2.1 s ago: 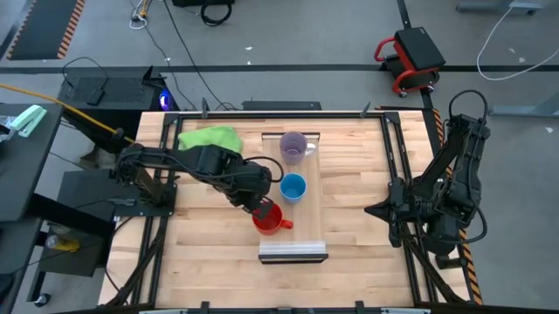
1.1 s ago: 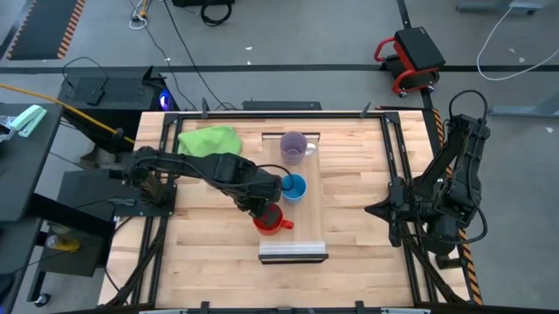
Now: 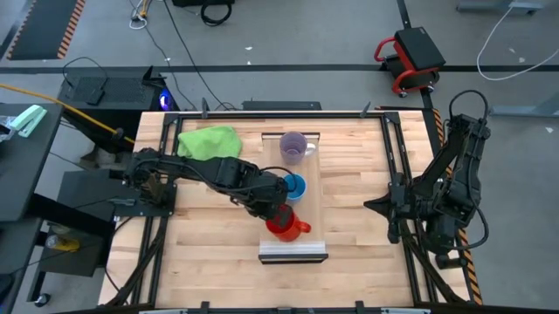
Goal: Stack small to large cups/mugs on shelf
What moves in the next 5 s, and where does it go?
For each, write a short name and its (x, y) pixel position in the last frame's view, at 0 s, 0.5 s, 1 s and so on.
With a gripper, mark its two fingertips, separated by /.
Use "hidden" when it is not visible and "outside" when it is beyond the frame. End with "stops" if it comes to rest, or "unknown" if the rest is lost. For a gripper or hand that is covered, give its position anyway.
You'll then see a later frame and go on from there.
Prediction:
robot's right gripper: (364, 203)/(364, 203) (347, 216)/(348, 212) (325, 226)/(325, 222) (318, 234)/(318, 230) stops

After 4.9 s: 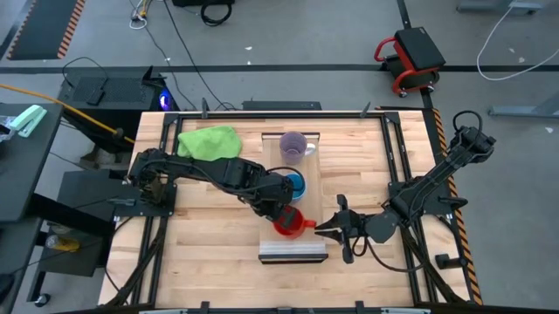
robot's left gripper: (276, 216)/(279, 217) (278, 217)/(283, 219) (280, 216)/(285, 219) (277, 213)/(282, 216) (238, 169)/(243, 172) (225, 152)/(228, 154) (203, 158)/(204, 158) (192, 144)/(194, 145) (215, 144)/(216, 145) (235, 154)/(236, 156) (213, 149)/(213, 151)
robot's right gripper: (314, 232)/(314, 228) (314, 232)/(314, 228) (315, 232)/(314, 228) (315, 234)/(315, 231) (322, 208)/(322, 204) (350, 169)/(352, 167) (371, 158)/(373, 157) (371, 170)/(371, 170) (406, 202)/(405, 201) (405, 197)/(404, 196) (465, 161)/(464, 160)

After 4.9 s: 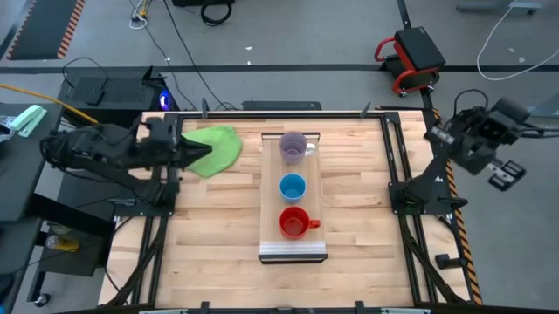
robot's left gripper: (215, 148)/(215, 150) (210, 160)/(210, 162) (203, 154)/(203, 156) (189, 141)/(188, 143) (171, 142)/(171, 143) (187, 154)/(187, 155) (205, 166)/(205, 167) (214, 174)/(214, 175) (217, 176)/(218, 178) stops
robot's right gripper: (459, 170)/(458, 169) (456, 180)/(454, 180) (440, 180)/(439, 180) (436, 160)/(435, 159) (435, 160)/(434, 159) (415, 172)/(414, 171) (397, 179)/(396, 178) (363, 195)/(362, 195) (351, 198)/(351, 197) stops

